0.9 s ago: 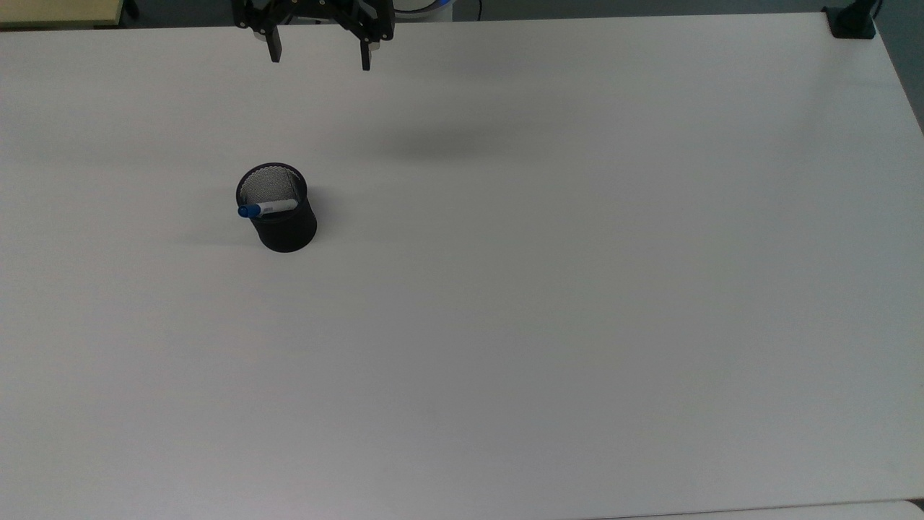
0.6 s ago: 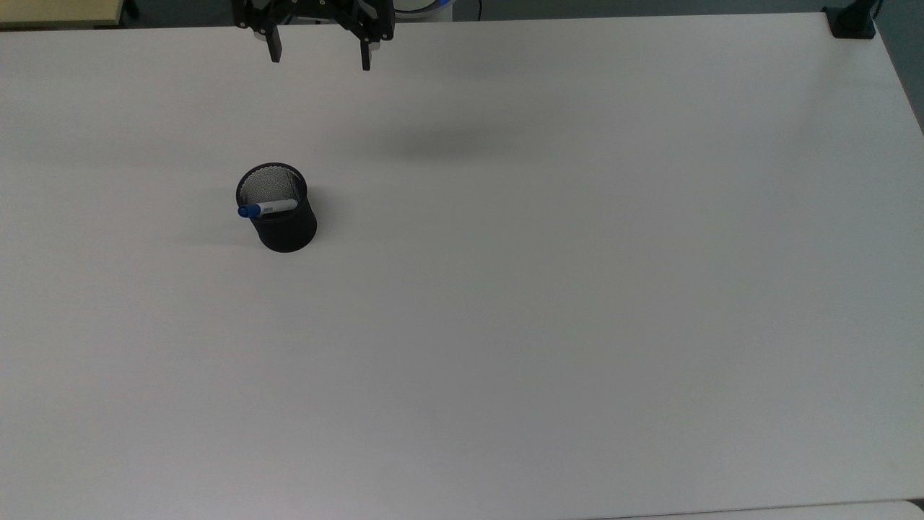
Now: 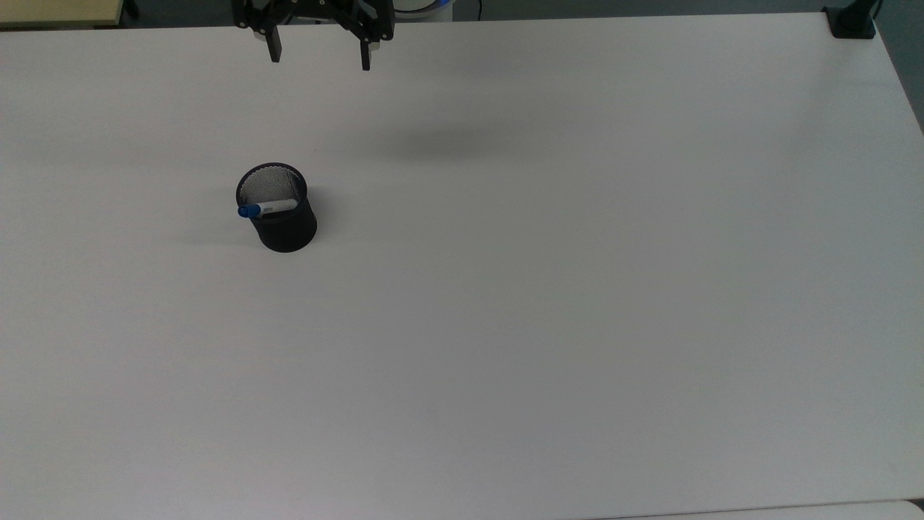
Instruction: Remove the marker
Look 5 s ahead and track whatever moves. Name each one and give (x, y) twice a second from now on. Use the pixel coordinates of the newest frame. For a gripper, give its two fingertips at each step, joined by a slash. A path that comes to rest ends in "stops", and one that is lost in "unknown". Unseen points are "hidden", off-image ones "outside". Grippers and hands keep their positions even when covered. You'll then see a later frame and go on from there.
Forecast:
white marker with blue cap: (269, 208) (269, 208) (269, 208) (269, 208) (269, 208) (270, 211) (264, 198) (281, 132) (364, 107) (449, 137) (470, 171)
gripper: (280, 58)/(362, 64) (232, 55)/(314, 54) (174, 97)/(254, 97) (175, 155)/(244, 166) (217, 204)/(265, 217) (246, 223)/(269, 229) (240, 216)/(253, 220) (255, 142)/(269, 145) (349, 122)/(363, 122) (445, 180)/(458, 178) (467, 217)/(478, 216)

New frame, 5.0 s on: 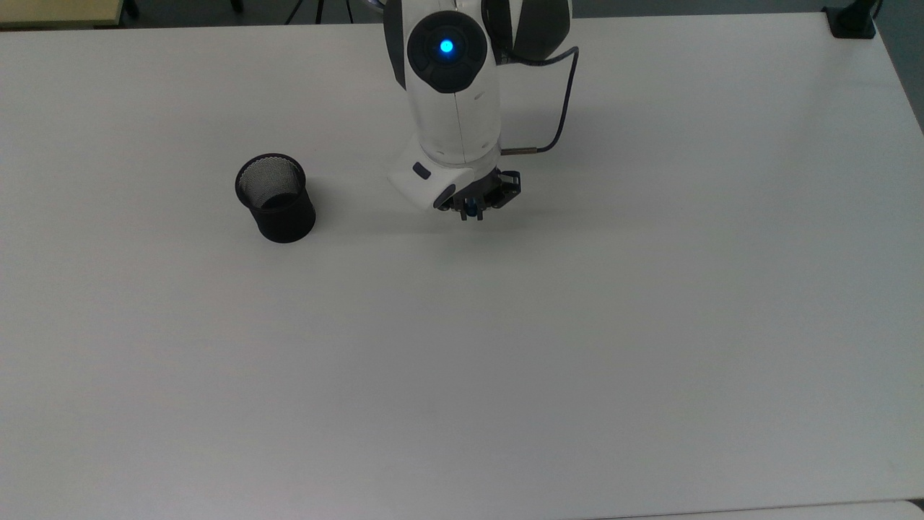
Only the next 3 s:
white marker with blue cap: (471, 172) (463, 207) (422, 207) (383, 205) (357, 204) stops
gripper: (467, 218)/(479, 217) (459, 242)/(478, 242) (435, 228)/(499, 230) (370, 108)/(444, 120) (304, 43)/(382, 62) (298, 48)/(377, 61) (297, 49)/(377, 61)

